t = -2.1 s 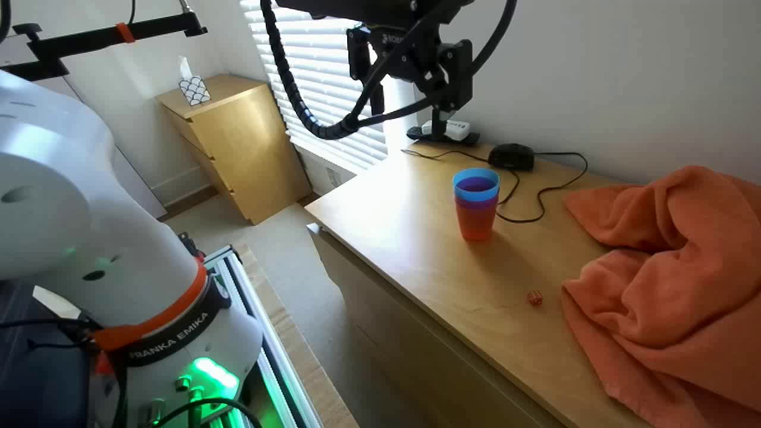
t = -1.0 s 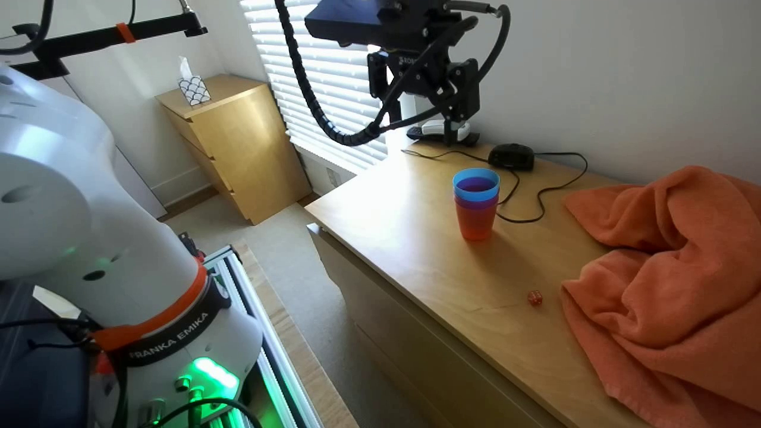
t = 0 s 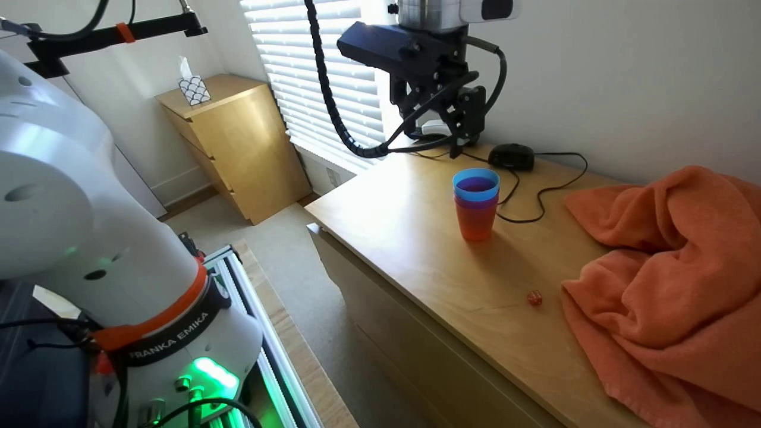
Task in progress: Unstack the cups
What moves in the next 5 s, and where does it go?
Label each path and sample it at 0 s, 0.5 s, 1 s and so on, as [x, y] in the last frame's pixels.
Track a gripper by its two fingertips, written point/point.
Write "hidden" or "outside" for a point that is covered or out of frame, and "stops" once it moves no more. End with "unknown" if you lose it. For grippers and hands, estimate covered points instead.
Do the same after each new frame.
blue plastic cup: [476, 196] [476, 196] [476, 196] [478, 196] [487, 196] [475, 197] [480, 195] [477, 188] [476, 188] [472, 186] [473, 177]
gripper: [454, 155]/[411, 135] [470, 172]/[432, 151] [473, 180]/[447, 165] [468, 180]/[464, 177] [475, 180]/[473, 179] [463, 180]/[462, 179] [470, 177]/[468, 177] [465, 171]/[464, 170] [468, 173]/[466, 172] [460, 170]/[459, 169] [462, 161]/[460, 160]

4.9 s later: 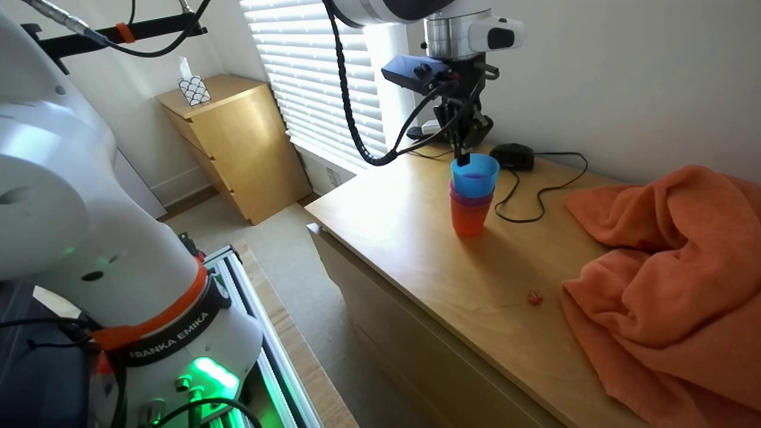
blue plastic cup: [473, 181] [468, 163] [453, 142] [432, 141] [425, 165] [424, 175] [422, 186] stops
gripper: [463, 165]/[462, 164] [458, 149]/[457, 149] [441, 122]/[440, 121] [416, 123]/[414, 122] [412, 155]/[411, 155] [414, 170]/[412, 169] [411, 176]/[410, 176] [420, 174]/[404, 171] [433, 142]/[399, 138] [456, 143]/[422, 133] [457, 167]/[428, 150]

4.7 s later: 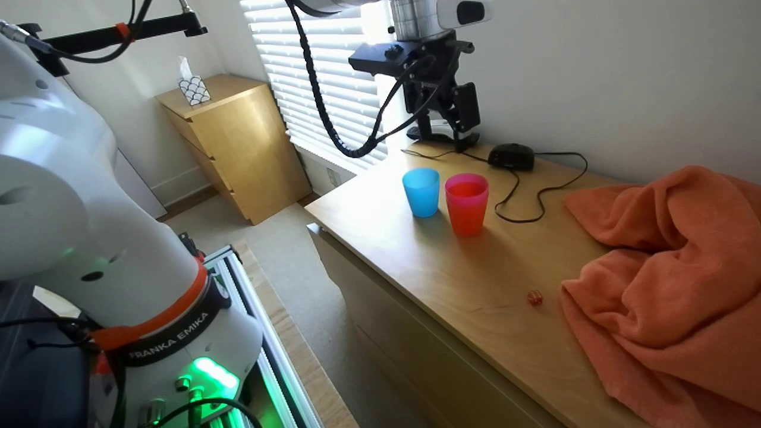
pink plastic cup: [467, 201] [467, 201] [467, 201] [468, 201] [469, 201] [470, 199] [470, 201] [470, 205] [469, 198] [469, 186] [474, 179]
gripper: [461, 151]/[427, 139] [456, 174]/[428, 155] [460, 185]/[434, 164] [463, 187]/[445, 173] [461, 184]/[453, 177] [459, 178]/[458, 178] [459, 178]/[458, 177] [460, 183]/[460, 182] [459, 178]/[458, 178] [455, 157]/[454, 156] [452, 129]/[451, 128]

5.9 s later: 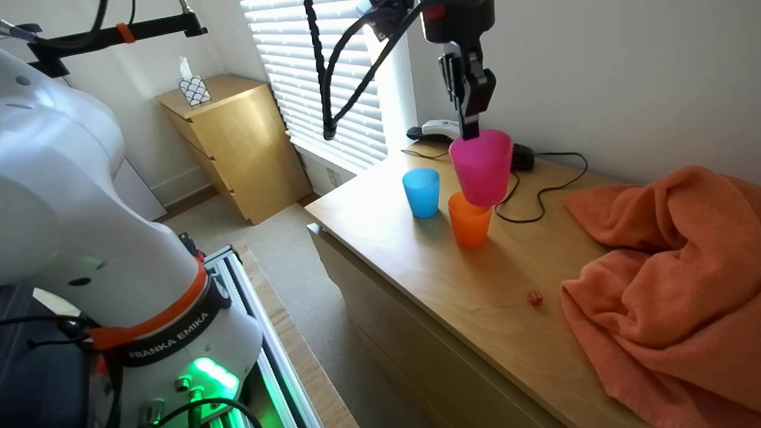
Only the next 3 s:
pink plastic cup: [482, 166] [512, 192] [533, 220] [543, 236] [544, 243] stops
gripper: [471, 138]/[470, 137] [502, 162]/[502, 161] [534, 191]/[533, 190] [538, 208]/[537, 207] [543, 215]/[543, 214] [547, 222]/[545, 210] [555, 194]/[544, 165]

